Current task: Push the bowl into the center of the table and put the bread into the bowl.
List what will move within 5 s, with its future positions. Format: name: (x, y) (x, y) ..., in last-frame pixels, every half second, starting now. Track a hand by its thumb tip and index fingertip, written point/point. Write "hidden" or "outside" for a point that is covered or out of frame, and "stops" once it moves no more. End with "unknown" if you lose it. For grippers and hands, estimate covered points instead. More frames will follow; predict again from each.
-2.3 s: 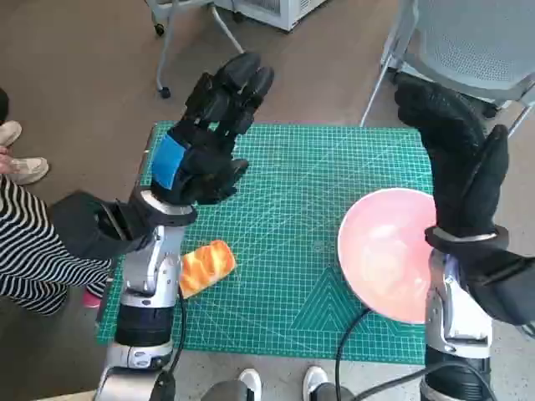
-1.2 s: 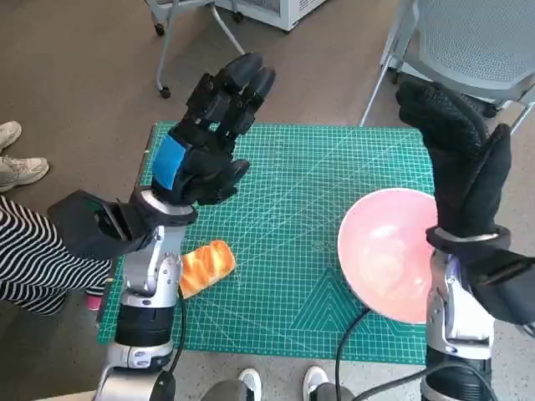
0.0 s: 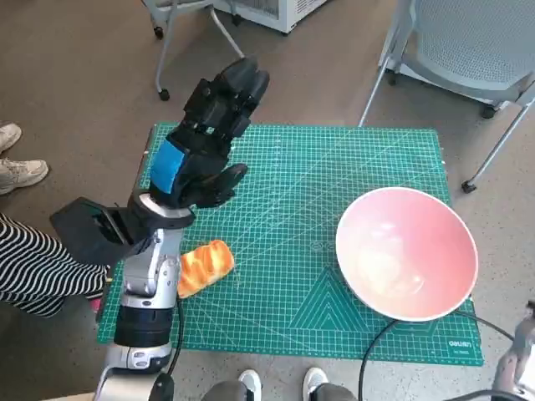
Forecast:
pink bowl: (407, 255) (407, 255) (407, 255) (383, 239) (359, 224) (336, 213) (319, 211) (311, 212) stops
hand on the left: (244, 168)/(252, 61) (243, 168)/(251, 62) (241, 168)/(247, 60) (234, 168)/(240, 60) (228, 168)/(233, 59) (223, 168)/(226, 59) (221, 169)/(223, 62) (222, 170)/(223, 63) (227, 170)/(229, 63) (238, 170)/(243, 63) (246, 168)/(255, 61)
hand on the right: outside (533, 246)/(530, 221) (523, 237)/(485, 213) (495, 213)/(458, 191) (467, 188)/(431, 169) (441, 167)/(406, 151) (420, 157)/(385, 145) (417, 150)/(380, 137) (448, 135)/(402, 113) (479, 125)/(417, 89) (486, 126)/(409, 85)

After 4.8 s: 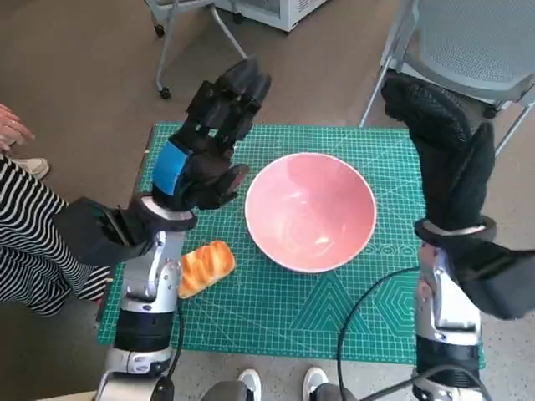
hand on the left: (246, 169)/(253, 61) (247, 168)/(258, 60) (200, 175)/(215, 68) (150, 198)/(167, 73) (161, 250)/(184, 157) (173, 283)/(194, 199) (183, 307)/(204, 231) (200, 307)/(217, 238) (208, 298)/(222, 237) (209, 290)/(224, 239) (206, 285)/(224, 244)
hand on the right: (487, 125)/(410, 84) (486, 127)/(408, 86) (484, 129)/(406, 87) (490, 132)/(412, 89) (489, 132)/(411, 90) (491, 131)/(413, 89) (494, 130)/(414, 88) (493, 133)/(414, 92) (491, 138)/(415, 97) (491, 140)/(417, 99) (493, 142)/(419, 100)

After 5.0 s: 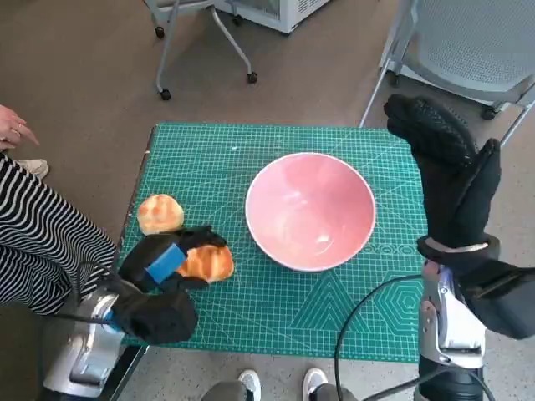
long golden bread roll: (197, 263) (203, 213) (227, 150) (292, 165) (315, 190) (310, 211) (307, 219) (307, 222) stops
hand on the left: (206, 285)/(224, 244) (213, 239)/(228, 195) (235, 182)/(250, 134) (292, 196)/(323, 155) (310, 216)/(345, 185) (300, 232)/(343, 200) (273, 223)/(324, 166) (226, 200)/(273, 118) (157, 181)/(191, 89) (151, 206)/(188, 124) (145, 230)/(185, 158)
hand on the right: (493, 142)/(419, 100) (494, 144)/(420, 102) (496, 145)/(422, 103) (502, 151)/(429, 106) (507, 157)/(435, 110) (508, 159)/(437, 111) (509, 159)/(437, 111) (507, 159)/(436, 111) (503, 157)/(432, 112) stops

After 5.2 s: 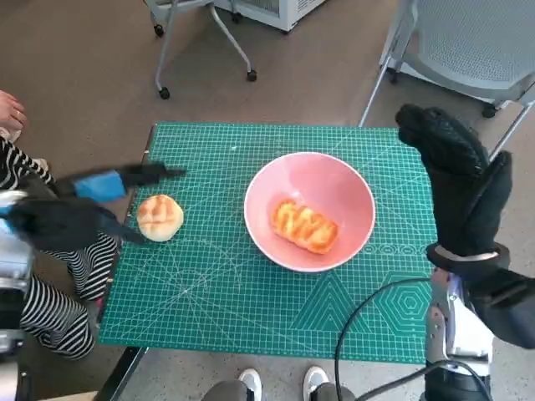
round bread bun: (160, 217) (160, 217) (160, 217) (158, 215) (161, 184) (190, 146) (273, 159) (308, 189) (322, 213) (321, 208) (319, 202)
hand on the left: (143, 240)/(184, 172) (148, 244)/(191, 183) (151, 243)/(194, 191) (156, 236)/(187, 203) (155, 206)/(189, 175) (183, 169)/(222, 134) (258, 180)/(308, 148) (290, 211)/(346, 180) (302, 232)/(359, 194) (289, 204)/(330, 135) (275, 176)/(301, 76)
hand on the right: (505, 155)/(432, 110) (511, 155)/(440, 110) (509, 159)/(440, 115) (510, 161)/(440, 117) (512, 163)/(440, 118) (513, 162)/(441, 117) (513, 159)/(441, 116) (517, 161)/(444, 117) (521, 163)/(448, 116) (525, 157)/(449, 109) (529, 151)/(451, 102)

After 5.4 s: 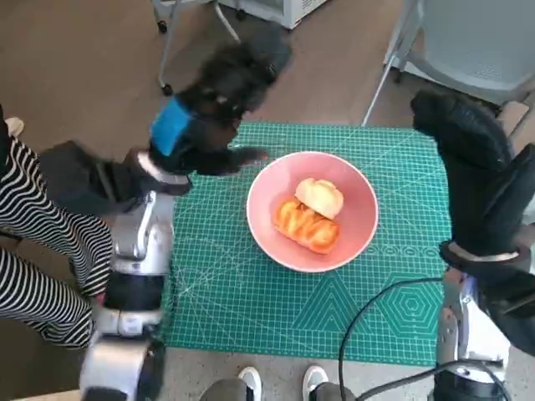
hand on the left: (264, 154)/(278, 28) (257, 157)/(270, 35) (250, 161)/(263, 42) (245, 164)/(257, 48) (245, 165)/(255, 49) (243, 165)/(253, 50) (242, 167)/(252, 50) stops
hand on the right: (532, 146)/(452, 97) (531, 140)/(450, 90) (530, 134)/(448, 83) (530, 128)/(446, 77) (527, 126)/(445, 75) (525, 126)/(442, 75) (523, 125)/(441, 76) (521, 124)/(439, 76) (519, 125)/(438, 77) (517, 127)/(436, 80) (512, 129)/(432, 82)

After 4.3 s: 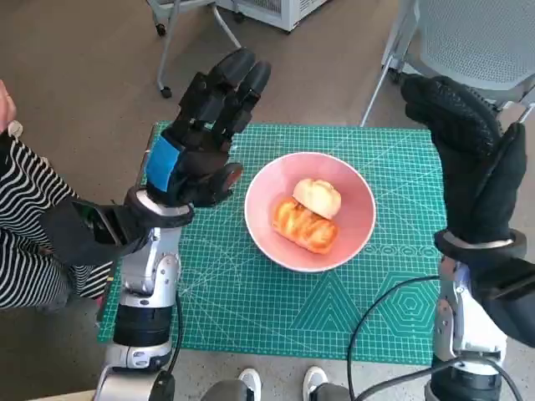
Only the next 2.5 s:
hand on the right: (517, 126)/(436, 79) (516, 128)/(435, 80) (507, 131)/(429, 84) (497, 134)/(421, 88) (491, 136)/(417, 91) (487, 137)/(415, 94)

